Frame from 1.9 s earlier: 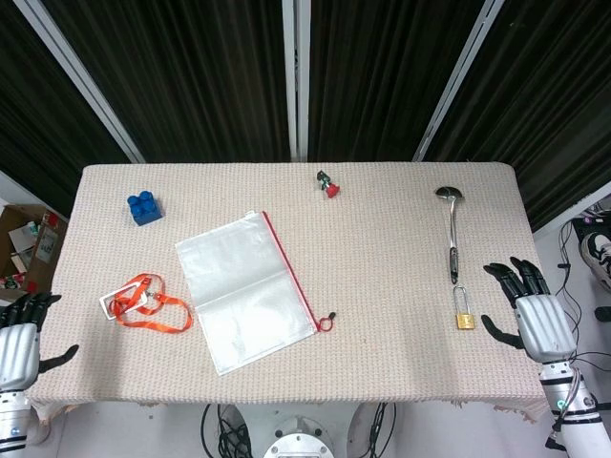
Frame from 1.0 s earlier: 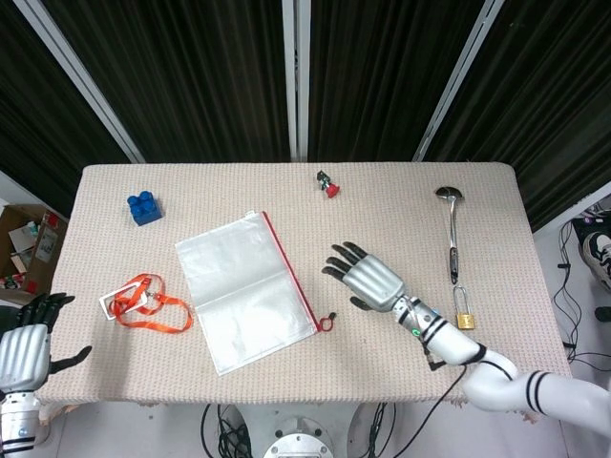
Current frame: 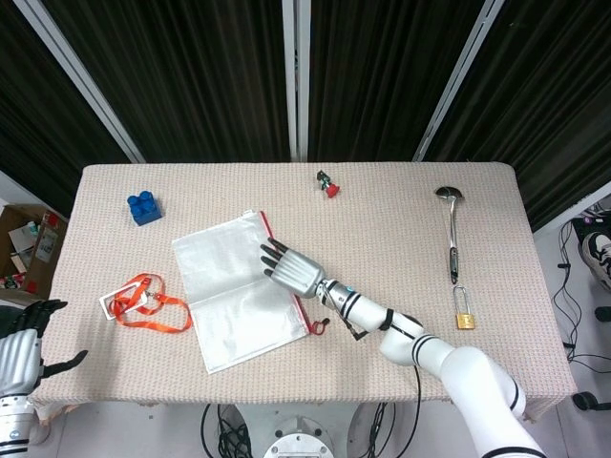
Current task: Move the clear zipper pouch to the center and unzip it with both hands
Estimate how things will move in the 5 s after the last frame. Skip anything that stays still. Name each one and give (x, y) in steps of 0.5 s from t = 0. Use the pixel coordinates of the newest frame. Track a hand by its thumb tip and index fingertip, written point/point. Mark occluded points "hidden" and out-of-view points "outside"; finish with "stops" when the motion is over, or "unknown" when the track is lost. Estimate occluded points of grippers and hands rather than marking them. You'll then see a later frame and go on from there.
clear pouch with red zipper: (239, 289) (237, 279) (274, 283) (301, 288) (304, 290) (303, 290) (293, 284) stops
left robot hand: (87, 352)/(67, 303) (88, 353)/(68, 303) (96, 352)/(77, 302) (102, 353)/(84, 302) (103, 357)/(86, 305) (103, 358)/(85, 305) (103, 358)/(84, 305) (105, 360)/(86, 306) stops
right robot hand: (282, 283)/(264, 272) (272, 277)/(266, 267) (302, 291)/(299, 281) (340, 302)/(326, 275) (361, 345)/(348, 325) (367, 372)/(352, 355) (351, 370)/(331, 353) (338, 368)/(320, 355) (326, 364)/(314, 356) (316, 360)/(308, 352) (310, 359)/(303, 351)

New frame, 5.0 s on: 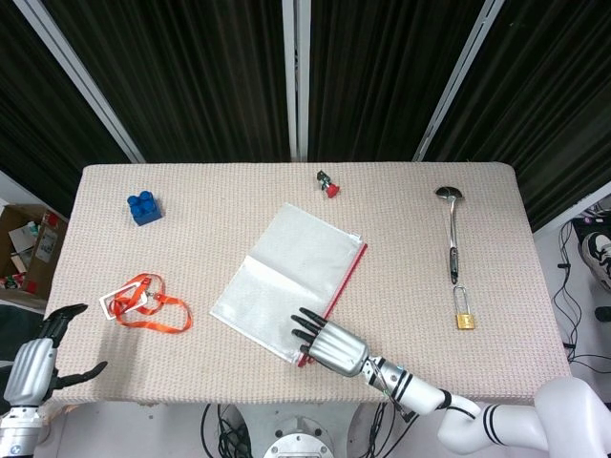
clear pouch with red zipper: (289, 283) (289, 279) (285, 267) (281, 256) stops
left robot hand: (106, 363)/(87, 306) (157, 348)/(153, 298) (226, 330)/(230, 284) (239, 310)/(236, 273) (240, 296)/(236, 273) (236, 289)/(233, 275) (233, 284)/(232, 276) (230, 282)/(229, 277) (224, 280)/(222, 275) (219, 277)/(216, 271) (202, 269)/(200, 263)
right robot hand: (310, 359)/(303, 351) (303, 337)/(289, 324) (264, 301)/(248, 286) (246, 287)/(232, 270) (243, 281)/(227, 263) (241, 281)/(227, 264) (242, 282)/(230, 266) (251, 280)/(240, 267) (261, 277)/(251, 266) (266, 277)/(257, 267) (301, 274)/(294, 263)

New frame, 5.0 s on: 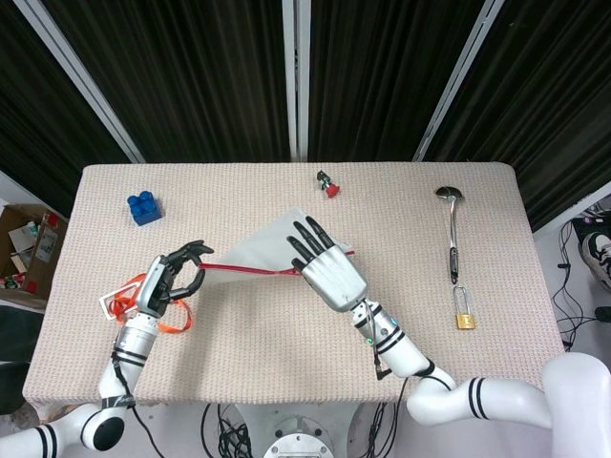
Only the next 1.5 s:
right robot hand: (301, 274)/(294, 263) (360, 273)/(354, 260) (375, 275)/(370, 262) (385, 277)/(380, 263)

